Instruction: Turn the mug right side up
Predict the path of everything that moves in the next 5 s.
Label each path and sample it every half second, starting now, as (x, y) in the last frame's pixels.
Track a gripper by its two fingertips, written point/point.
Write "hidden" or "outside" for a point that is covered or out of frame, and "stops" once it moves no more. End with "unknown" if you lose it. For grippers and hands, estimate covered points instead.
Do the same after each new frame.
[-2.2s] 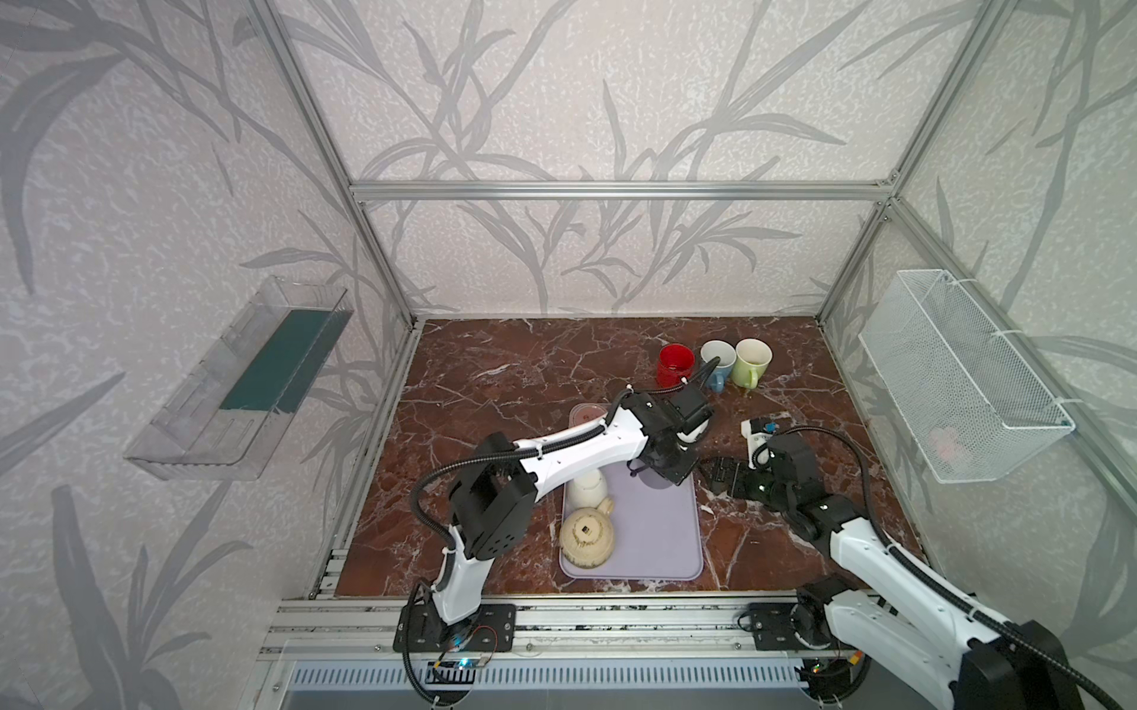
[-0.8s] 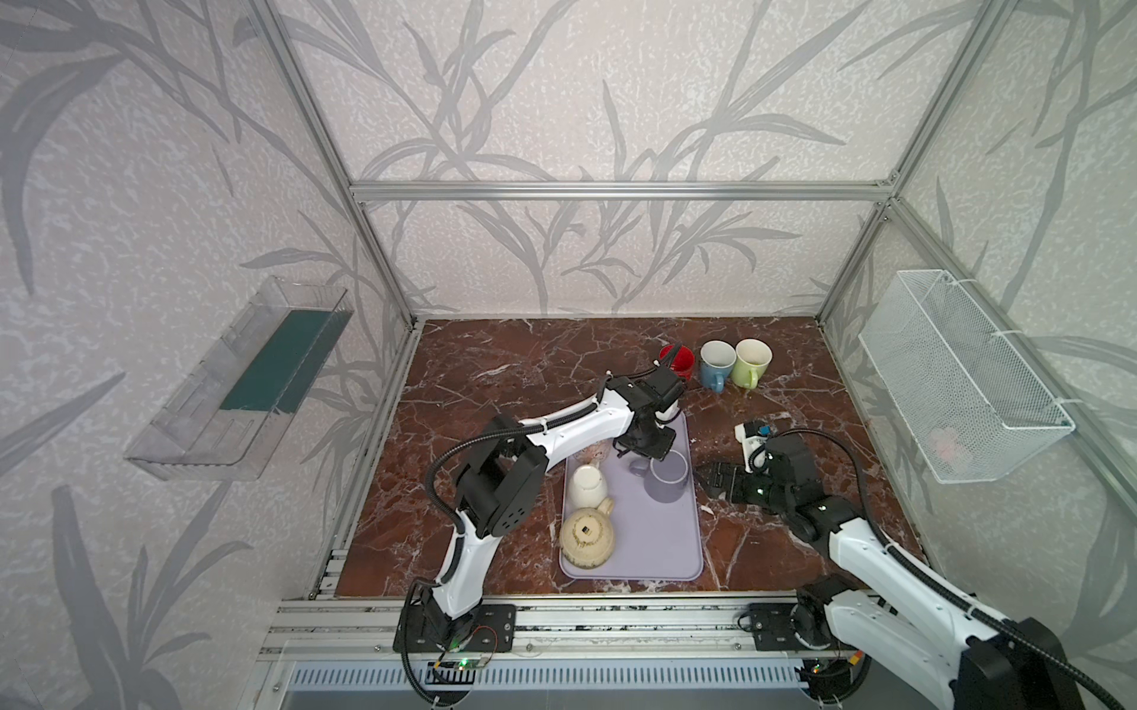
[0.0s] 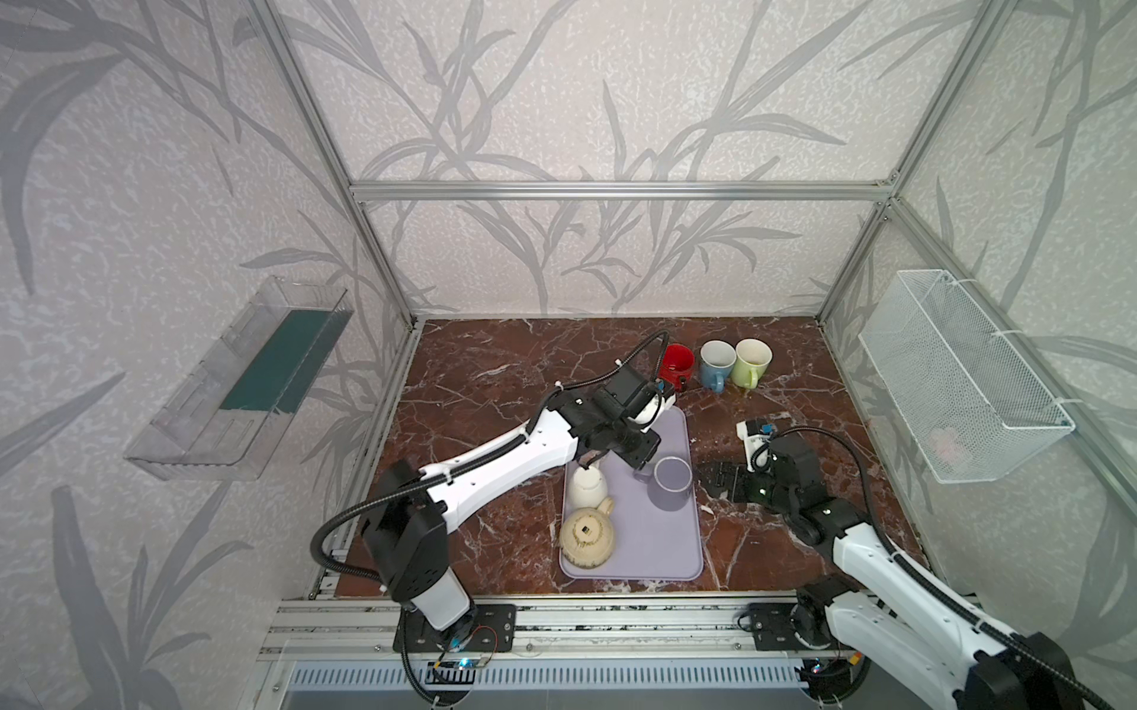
purple mug: (670, 481) (670, 482) (670, 482) (670, 483) (670, 481) (670, 480) (670, 476) (669, 479) (667, 472) (660, 434) (650, 394)
robot's left gripper: (644, 443)/(655, 452) (622, 455)/(630, 473) (637, 464)/(641, 485) (641, 470)/(643, 490) (648, 470)/(649, 487) (650, 473)/(650, 487) (648, 475)/(648, 482) (648, 473)/(648, 476) (649, 480)/(650, 483) (645, 455)/(647, 457) (650, 418)/(652, 419)

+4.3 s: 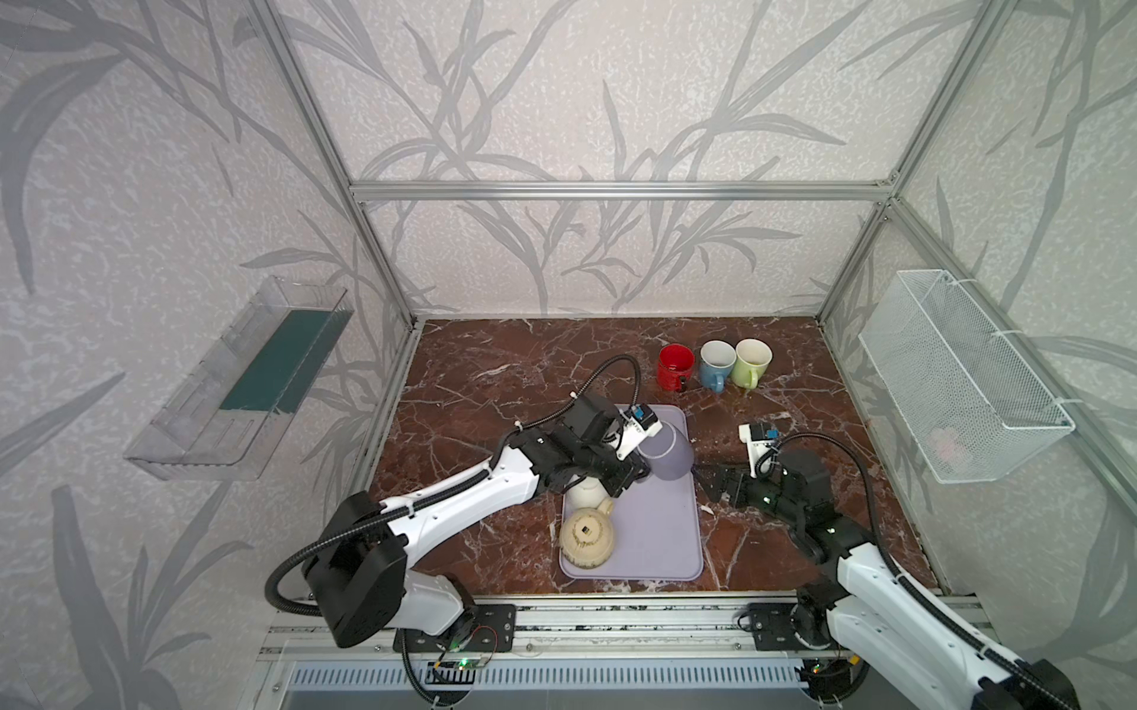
purple mug: (664, 451) (654, 410) (644, 369) (638, 342) (639, 335) (642, 332) (643, 332) (641, 332) (640, 341) (641, 351) (638, 358)
robot's left gripper: (646, 470)/(648, 472) (644, 435)/(647, 436) (647, 381)/(649, 382) (646, 371)/(647, 371) (646, 360)/(648, 361) (650, 360)/(652, 361) (653, 362)/(654, 362) (653, 360)/(655, 360) (650, 367)/(657, 369) (628, 381)/(654, 387) (584, 380)/(622, 384)
robot's right gripper: (692, 468)/(721, 466) (691, 469)/(714, 464) (685, 441)/(693, 439) (676, 377)/(675, 375) (664, 364)/(661, 362) (658, 358)/(655, 357) (657, 357)/(655, 357) (657, 355)/(656, 355) (656, 364)/(655, 364) (658, 375)/(659, 375) (660, 381)/(662, 382)

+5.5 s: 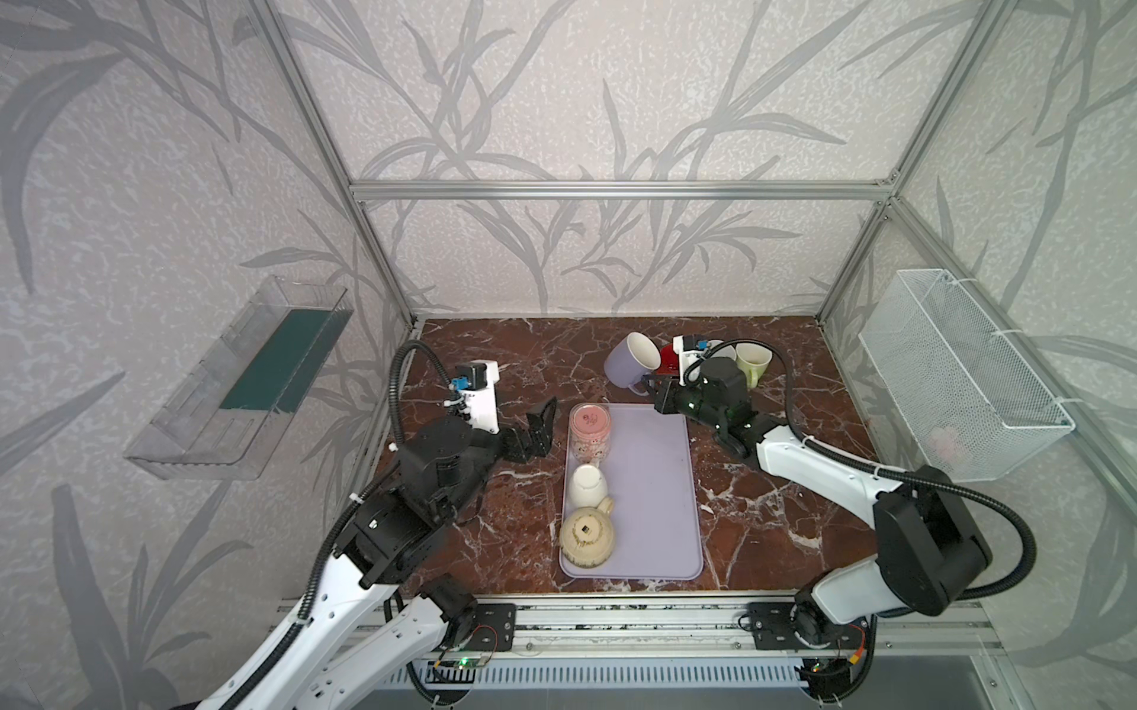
robot's left gripper: (506, 394)/(556, 400) (503, 425)/(553, 437) (501, 426)/(551, 439) (501, 427)/(550, 440) (500, 427)/(550, 440) (502, 428)/(549, 441) (519, 420)/(563, 435) (563, 389)/(598, 401) (590, 388)/(618, 398) (601, 404)/(626, 414) (623, 420)/(647, 432)
robot's right gripper: (643, 378)/(648, 378) (640, 380)/(646, 380) (635, 379)/(641, 378) (639, 380)/(645, 380) (640, 380)/(646, 379) (633, 379)/(653, 378) (636, 381)/(670, 379) (664, 431)/(696, 425) (682, 427)/(716, 420) stops

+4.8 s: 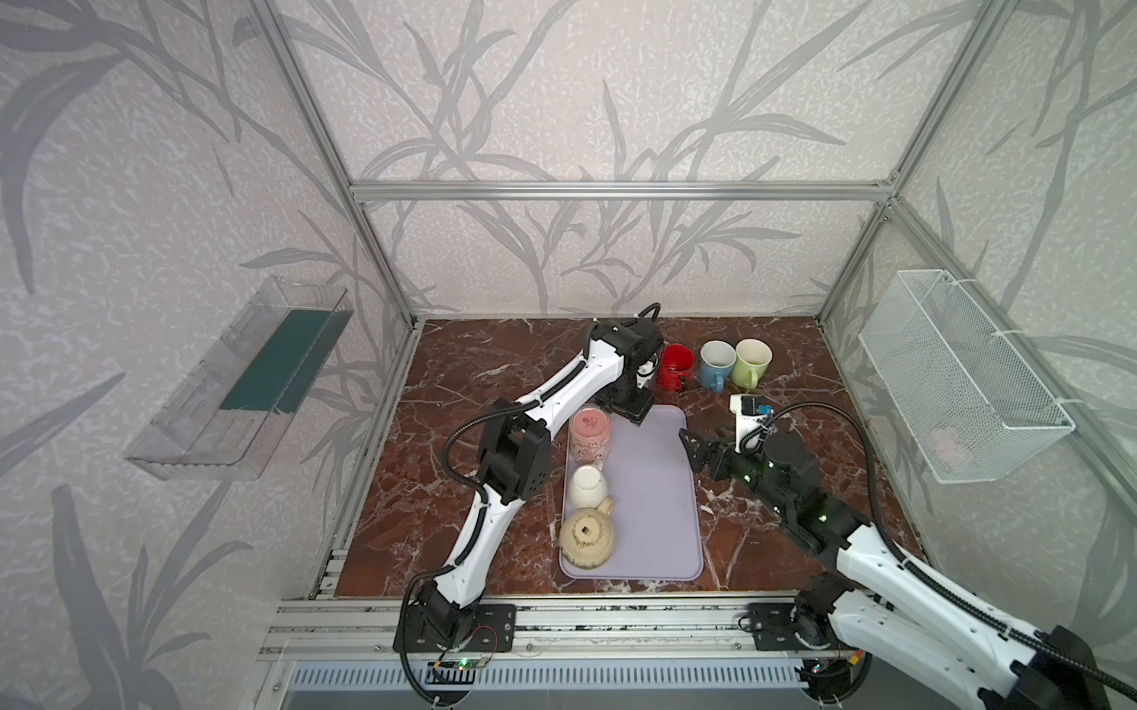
robot's left gripper: (616, 414)/(640, 425) (626, 420)/(649, 433) (605, 391)/(632, 404) (606, 410)/(631, 422) (624, 423)/(646, 436) (640, 438)/(661, 454) (632, 407)/(656, 429) (597, 399)/(627, 421) (542, 428)/(581, 450) (514, 448)/(554, 467) (510, 445)/(551, 463)
robot's right gripper: (682, 430)/(716, 426) (683, 433)/(716, 428) (677, 433)/(711, 429) (677, 433)/(711, 429) (676, 434)/(710, 430) (676, 434)/(710, 430) (690, 433)/(723, 427) (672, 434)/(704, 422) (652, 420)/(671, 403) (639, 439)/(649, 419) (632, 456)/(636, 435)

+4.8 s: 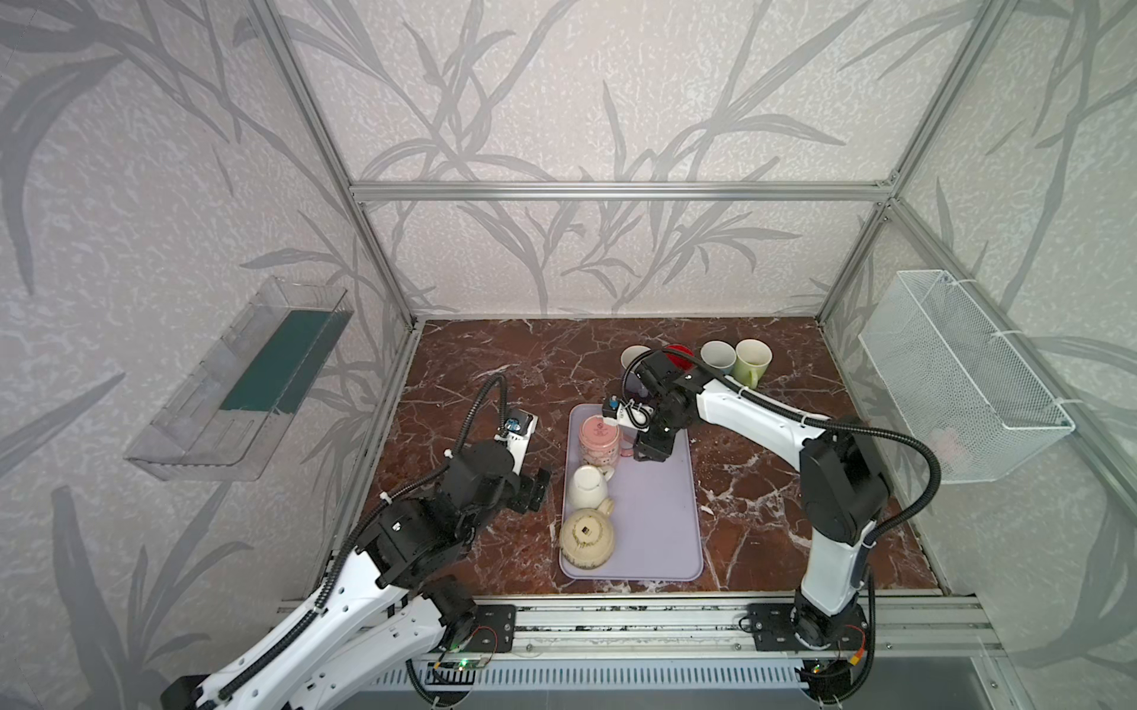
pink patterned mug: (602, 442) (599, 441) (596, 440) (594, 440) (593, 442) (597, 438) (601, 419) (606, 400) (635, 360) (645, 348) (646, 351)
robot's left gripper: (511, 445)/(551, 463) (507, 444)/(548, 462) (508, 445)/(549, 462) (509, 446)/(549, 463) (508, 445)/(549, 463) (509, 445)/(550, 463) (507, 444)/(548, 461) (513, 441)/(554, 457) (550, 437)/(584, 446) (593, 415)/(619, 426) (613, 400)/(633, 415)
robot's right gripper: (637, 459)/(642, 438) (627, 460)/(630, 441) (620, 459)/(621, 445) (616, 457)/(617, 450) (615, 457)/(616, 450) (617, 463)/(619, 456) (619, 450)/(622, 444) (621, 429)/(626, 422) (641, 391)/(646, 386) (653, 379)/(655, 375) (653, 382)/(653, 377)

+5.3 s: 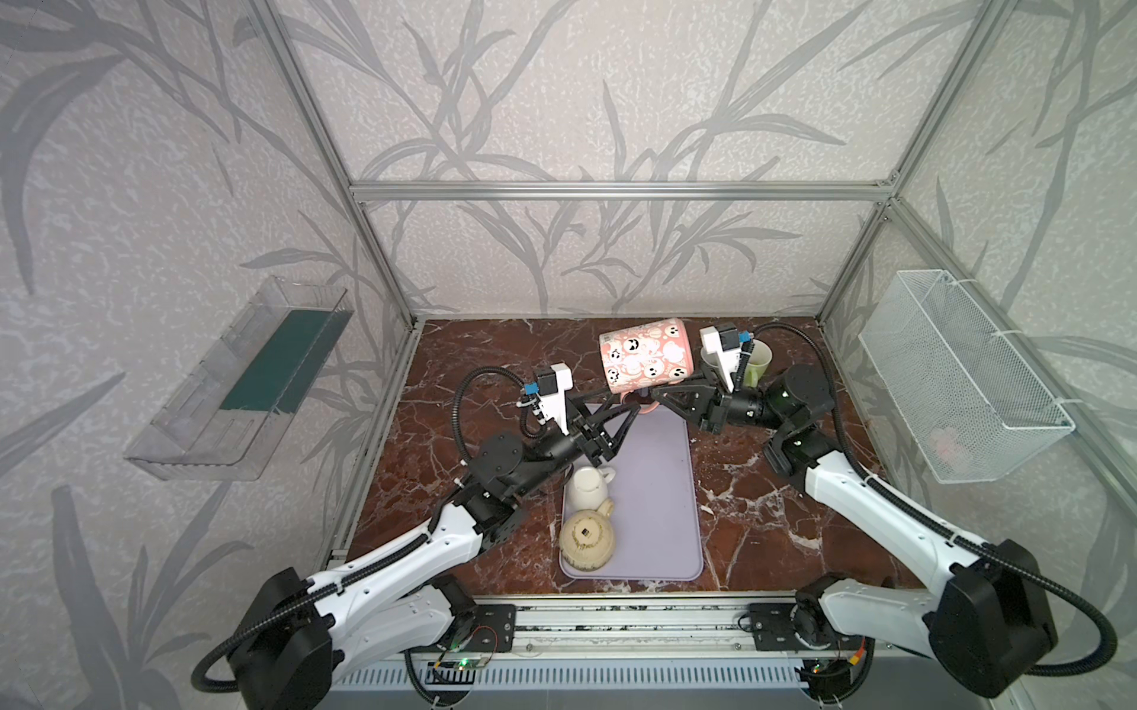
pink patterned mug: (645, 357) (643, 359) (640, 362) (635, 363) (629, 364) (604, 376) (584, 371) (578, 366) (575, 360) (579, 359) (587, 360)
robot's left gripper: (621, 390)/(637, 404) (628, 391)/(640, 403) (636, 394)/(643, 401) (637, 395)/(640, 398) (622, 395)/(626, 397) (598, 407)/(603, 408) (573, 396)/(580, 398) (569, 387)/(575, 389) (564, 379)/(570, 380) (570, 374)/(575, 375) (582, 378)/(587, 379)
robot's right gripper: (653, 389)/(652, 385) (650, 394)/(648, 389) (645, 398)/(643, 393) (643, 397)/(641, 392) (649, 401)/(648, 388) (660, 401)/(670, 392) (660, 435)/(683, 428) (644, 455)/(673, 446) stops

